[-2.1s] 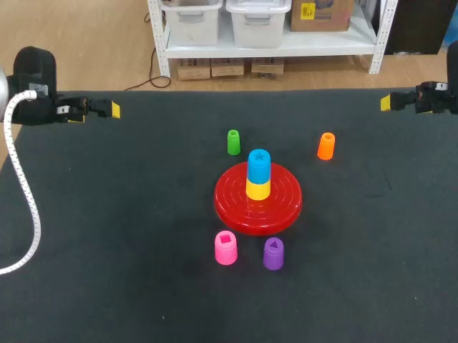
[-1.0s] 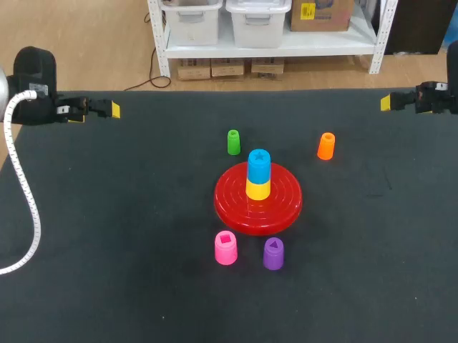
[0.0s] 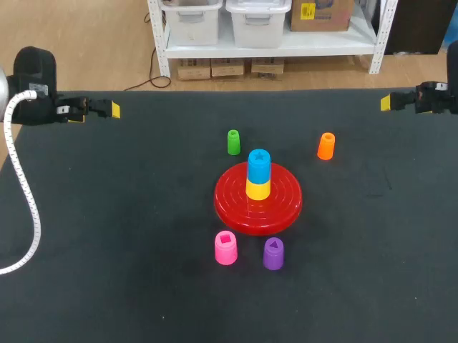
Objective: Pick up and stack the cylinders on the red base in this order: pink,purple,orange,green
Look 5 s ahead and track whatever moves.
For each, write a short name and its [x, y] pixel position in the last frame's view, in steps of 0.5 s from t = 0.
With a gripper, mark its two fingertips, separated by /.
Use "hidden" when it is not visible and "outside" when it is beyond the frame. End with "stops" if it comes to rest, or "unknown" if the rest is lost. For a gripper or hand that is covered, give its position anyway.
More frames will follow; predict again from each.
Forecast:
robot's left gripper: [83, 118]/[117, 114] [109, 106]/[140, 116] [92, 99]/[110, 128] [95, 101]/[94, 134] [98, 103]/[89, 130] [93, 102]/[87, 130] stops
robot's right gripper: [385, 106]/[417, 108] [384, 106]/[417, 108] [384, 106]/[417, 108] [384, 106]/[417, 108] [385, 106]/[417, 108] [384, 106]/[417, 108] [377, 106]/[409, 104] [286, 149]/[318, 130] [223, 223]/[253, 189] [217, 249]/[249, 216] [213, 256]/[244, 223]

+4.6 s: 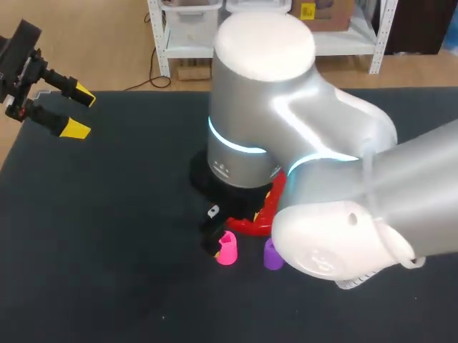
pink cylinder: [226, 248] [226, 248] [226, 247] [226, 243] [236, 187] [248, 149] [255, 144] [259, 144] [258, 151] stops
robot's right gripper: [217, 250]/[249, 218] [213, 256]/[244, 224] [224, 246]/[238, 232] [220, 249]/[233, 234] [224, 195]/[238, 184] [259, 133]/[276, 125] [259, 137]/[277, 132] [252, 138]/[269, 132] [253, 148]/[269, 141] [245, 144]/[270, 136] [264, 109]/[306, 99]

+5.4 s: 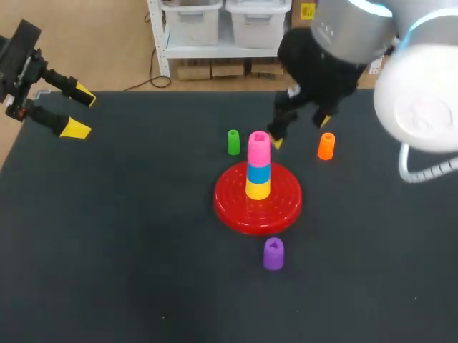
purple cylinder: [273, 254] [273, 254] [273, 254] [273, 254] [274, 254] [275, 254] [275, 254] [273, 252] [270, 219] [269, 165] [268, 121]
robot's right gripper: [277, 143]/[316, 124] [266, 233]/[300, 203] [258, 258]/[292, 229] [259, 260]/[289, 236] [262, 251]/[283, 235] [267, 246]/[279, 237] [261, 252]/[287, 233] [268, 250]/[280, 241] [259, 207]/[272, 198] [268, 129]/[283, 121] [263, 116]/[277, 108]

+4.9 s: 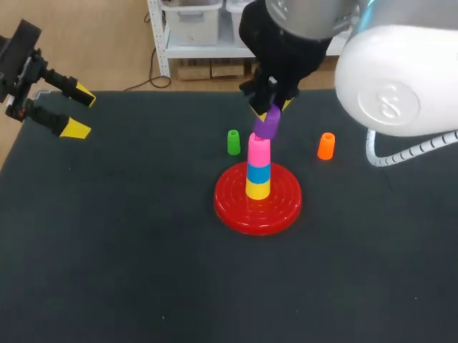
purple cylinder: [268, 121] [268, 121] [267, 124] [263, 126] [262, 129] stops
robot's right gripper: [263, 116]/[278, 108] [263, 116]/[277, 108] [260, 119]/[275, 112] [257, 121]/[271, 113] [255, 123]/[271, 116] [255, 127]/[270, 120] [257, 129]/[272, 123] [254, 120]/[268, 114] [243, 113]/[271, 102] [260, 65]/[304, 52] [283, 57]/[324, 45]

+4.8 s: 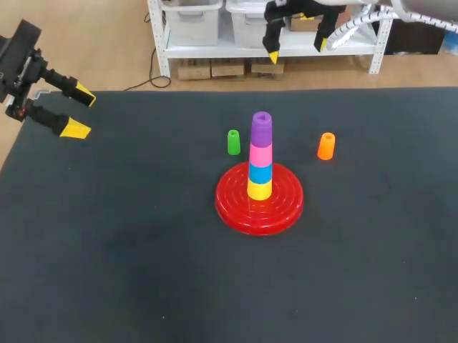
robot's right gripper: [277, 60]/[318, 48] [290, 58]/[330, 47] [289, 77]/[333, 69] [292, 106]/[337, 104] [307, 128]/[350, 126] [315, 132]/[358, 129] [309, 127]/[352, 121] [305, 132]/[348, 131] [309, 133]/[351, 133] [319, 136]/[350, 137] [322, 141]/[340, 141]

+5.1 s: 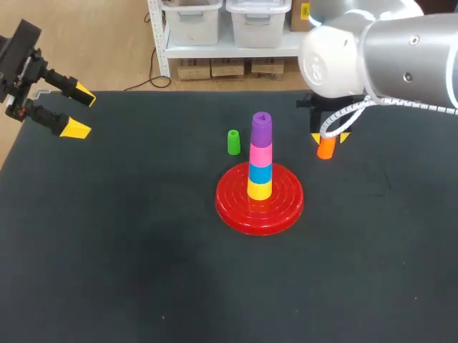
orange cylinder: [326, 146] [327, 124] [328, 101] [292, 69] [270, 99] [266, 104] [261, 104] [263, 108] stops
robot's right gripper: [321, 141]/[340, 141] [323, 142]/[337, 142] [324, 98]/[338, 97] [289, 64]/[304, 60] [267, 96]/[281, 89] [262, 102]/[276, 95] [257, 101]/[270, 94] [259, 105]/[273, 98] [252, 107]/[266, 100] [229, 73]/[274, 63] [228, 106]/[268, 95]

